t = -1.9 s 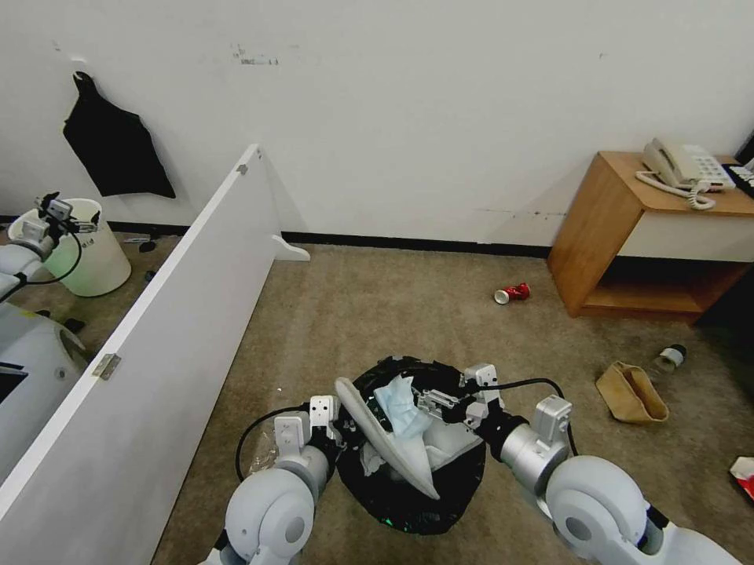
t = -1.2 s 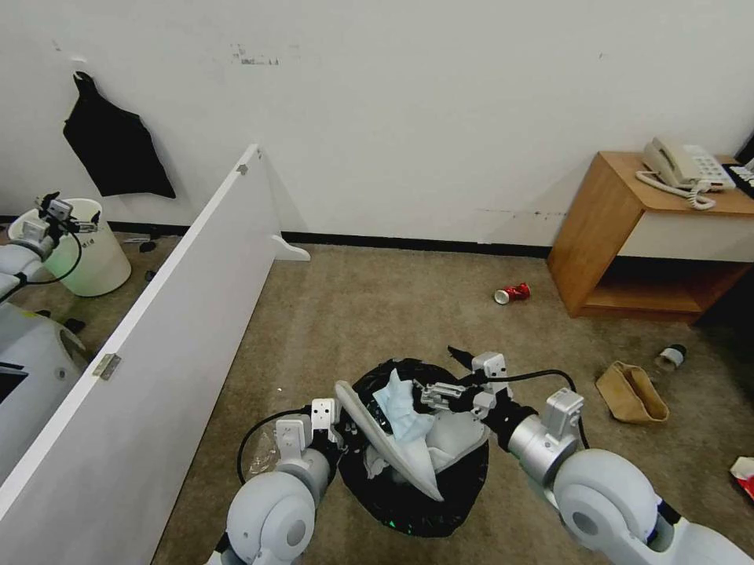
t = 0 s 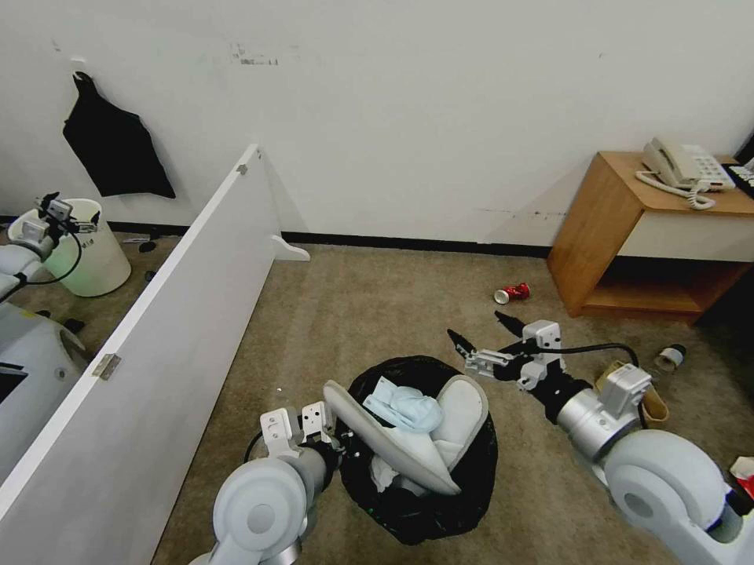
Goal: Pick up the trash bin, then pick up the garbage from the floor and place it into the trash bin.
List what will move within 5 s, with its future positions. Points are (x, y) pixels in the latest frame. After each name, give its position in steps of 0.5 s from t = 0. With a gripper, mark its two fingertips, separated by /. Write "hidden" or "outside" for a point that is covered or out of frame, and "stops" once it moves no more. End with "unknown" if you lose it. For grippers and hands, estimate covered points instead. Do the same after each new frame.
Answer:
trash bin with black liner: (418, 450) (420, 457) (416, 462) (408, 456) (406, 447) (405, 442) (401, 438) (396, 435) stops
light blue face mask: (403, 406) (404, 411) (401, 415) (396, 410) (393, 404) (392, 400) (388, 397) stops
red and white face mask: (748, 479) hidden hidden hidden hidden (748, 479) (748, 479) (748, 478) (737, 464) (681, 420) (609, 376)
white slipper: (394, 440) (396, 445) (392, 448) (386, 443) (383, 436) (380, 432) (376, 429) (373, 427) stops
white slipper: (451, 428) (453, 433) (448, 436) (442, 433) (441, 426) (440, 422) (436, 418) stops
robot's left gripper: (352, 431)/(352, 431) (371, 441)/(371, 441) (352, 451)/(352, 451) (345, 443)/(345, 443) (341, 431)/(341, 431) (341, 427)/(341, 427) (338, 421)/(338, 421) (336, 417)/(336, 417) stops
robot's right gripper: (495, 318)/(449, 335) (545, 299)/(494, 313) (580, 304)/(526, 317) (630, 328)/(566, 340) (647, 331)/(579, 344) (659, 338)/(585, 354) (663, 350)/(586, 364) (658, 353)/(583, 367) stops

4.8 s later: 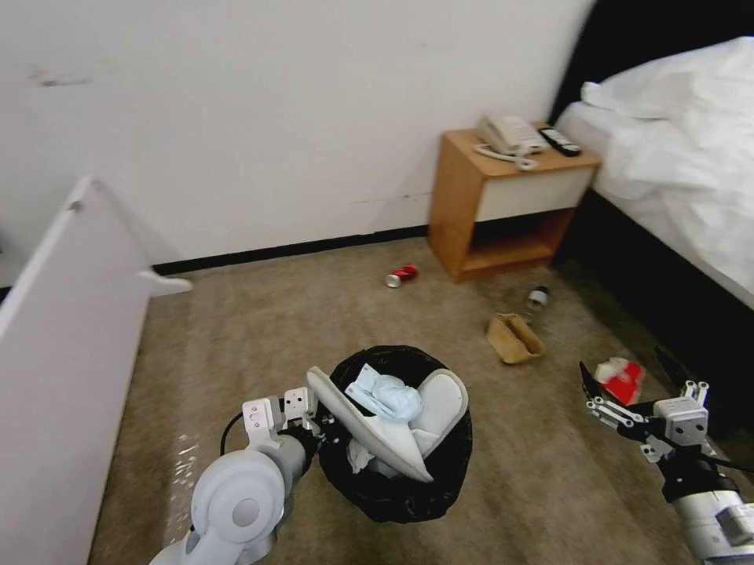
red and white face mask: (620, 383) (593, 366) (593, 366) (593, 366) (593, 366) (593, 367) (595, 371) (599, 379) (603, 387) (608, 396) (613, 407)

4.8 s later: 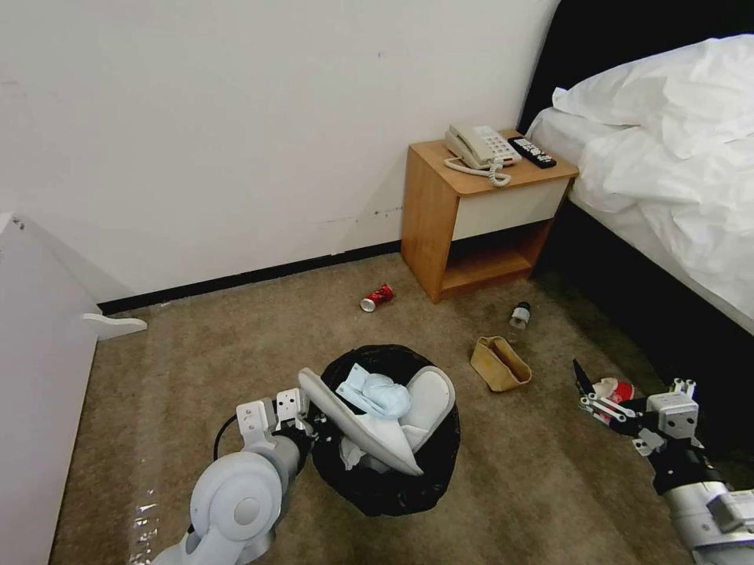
trash bin with black liner: (385, 431) (385, 431) (386, 434) (386, 440) stops
light blue face mask: (375, 393) (375, 393) (376, 396) (377, 402) stops
red and white face mask: (611, 403) (616, 413) (622, 427) (628, 443) (634, 460) (645, 483) (655, 504) (661, 517) (668, 528) (674, 539) (669, 535)
white slipper: (363, 424) (364, 424) (365, 427) (366, 432) stops
white slipper: (421, 414) (421, 414) (421, 418) (422, 424) stops
robot's right gripper: (648, 352)/(577, 364) (647, 353)/(577, 365) (646, 353)/(575, 365) (646, 353)/(576, 365) (646, 353)/(576, 365) (646, 353)/(575, 365) (645, 354)/(575, 366) (644, 354)/(574, 367) (645, 357)/(574, 369) (647, 371)/(578, 382) (647, 392)/(581, 402)

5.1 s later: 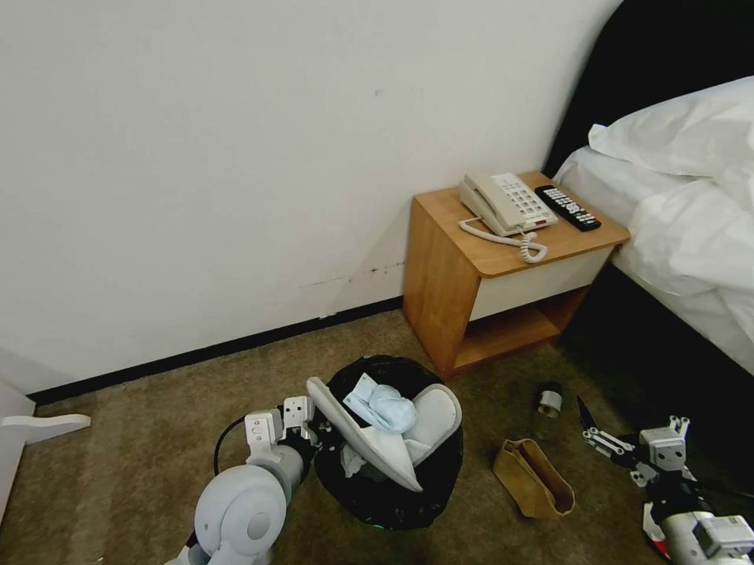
red and white face mask: (668, 533) (641, 507) (614, 480) stops
white slipper: (425, 427) (422, 427) (419, 427) (419, 423) (418, 418) (418, 415) (415, 418) (412, 422) stops
robot's right gripper: (647, 391)/(580, 401) (644, 393)/(579, 402) (647, 397)/(583, 406) (660, 386)/(603, 405) (644, 397)/(596, 420) (631, 430)/(582, 438) (631, 449)/(581, 446) (636, 467)/(585, 458) (633, 476)/(583, 464) (632, 476)/(582, 463) (649, 479)/(599, 466)

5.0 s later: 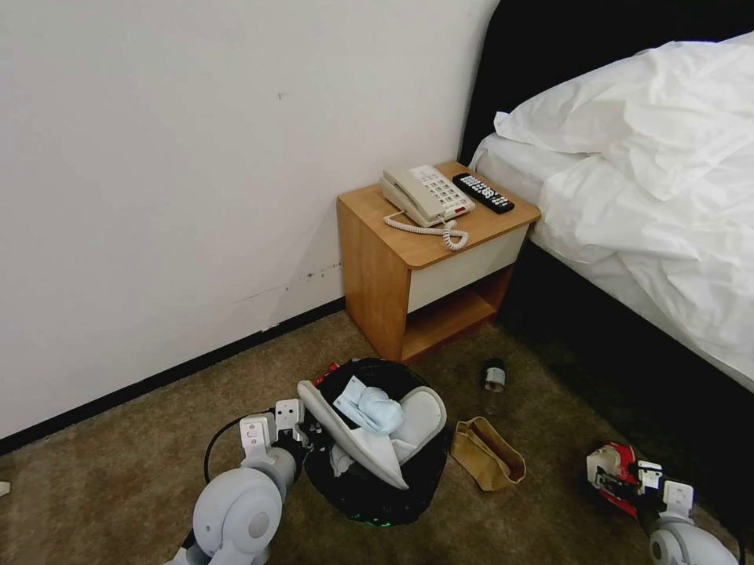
trash bin with black liner: (377, 441) (374, 441) (373, 442) (374, 442) (374, 443) (373, 443) (373, 443) (375, 443) (377, 439) (381, 432) (395, 435)
light blue face mask: (370, 406) (367, 406) (365, 406) (366, 407) (366, 408) (366, 408) (366, 407) (369, 409) (372, 408) (376, 404) (389, 406)
red and white face mask: (614, 478) (613, 476) (613, 475) (615, 475) (616, 469) (611, 461) (613, 433) (623, 387) (607, 354) (568, 332) (535, 326)
white slipper: (356, 436) (353, 436) (352, 436) (353, 436) (353, 437) (352, 437) (353, 437) (355, 438) (356, 436) (360, 432) (373, 434)
white slipper: (411, 427) (407, 428) (406, 428) (406, 428) (406, 429) (406, 430) (406, 429) (408, 431) (409, 429) (413, 424) (426, 427)
robot's left gripper: (320, 420)/(320, 420) (318, 420)/(318, 420) (318, 421)/(318, 421) (318, 421)/(318, 421) (317, 422)/(317, 422) (317, 423)/(317, 423) (317, 421)/(318, 421) (320, 421)/(320, 421) (320, 414)/(320, 414) (326, 408)/(326, 408) (338, 411)/(338, 411)
robot's right gripper: (649, 479)/(599, 466) (642, 487)/(592, 474) (644, 493)/(595, 479) (645, 490)/(596, 475) (630, 481)/(598, 472) (615, 476)/(611, 474) (611, 451)/(609, 450) (623, 392)/(621, 392) (605, 362)/(604, 362) (558, 344)/(557, 344) (527, 333)/(525, 333)

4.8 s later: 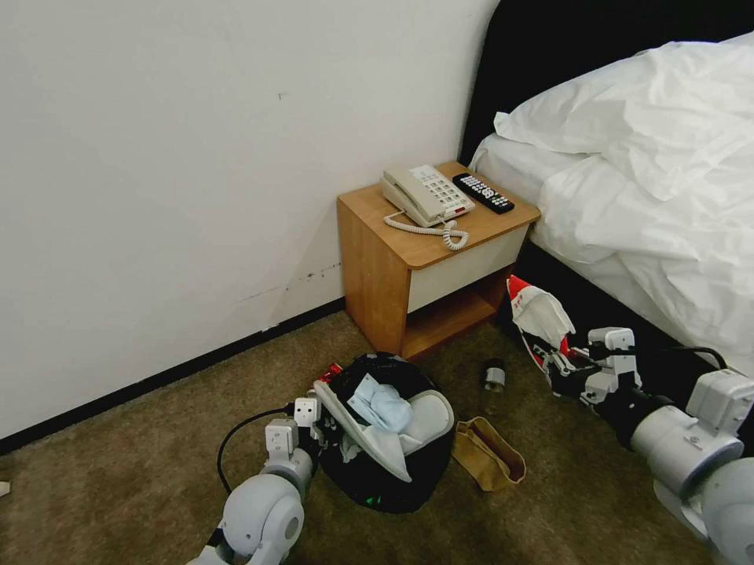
trash bin with black liner: (386, 433) (408, 437) (430, 440) (449, 439) (456, 437) (461, 434) (457, 434) (443, 432) (443, 414) stops
light blue face mask: (381, 405) (402, 408) (423, 411) (443, 409) (448, 408) (451, 408) (447, 410) (435, 404) (430, 399) (436, 404) (442, 409)
red and white face mask: (541, 326) (525, 327) (510, 327) (492, 349) (476, 367) (459, 384) (447, 386) (461, 366) (455, 386) (454, 397) (454, 409)
white slipper: (365, 433) (386, 436) (406, 439) (425, 437) (433, 434) (437, 431) (436, 432) (422, 431) (419, 419) stops
white slipper: (417, 425) (441, 430) (464, 434) (484, 433) (491, 430) (494, 426) (490, 426) (478, 426) (481, 404) stops
robot's left gripper: (332, 410)/(332, 410) (348, 412)/(348, 412) (371, 409)/(371, 409) (388, 407)/(388, 407) (400, 404)/(400, 404) (404, 400)/(404, 400) (401, 400)/(401, 400) (386, 401)/(387, 401) (387, 393)/(387, 393) (386, 388)/(386, 388) (387, 387)/(387, 387)
robot's right gripper: (531, 335)/(529, 335) (520, 335)/(519, 335) (501, 338)/(500, 338) (486, 357)/(484, 358) (468, 382)/(466, 382) (452, 398)/(450, 399) (438, 399)/(437, 399) (451, 377)/(450, 377) (455, 393)/(454, 392) (446, 415)/(445, 415) (446, 420)/(445, 420)

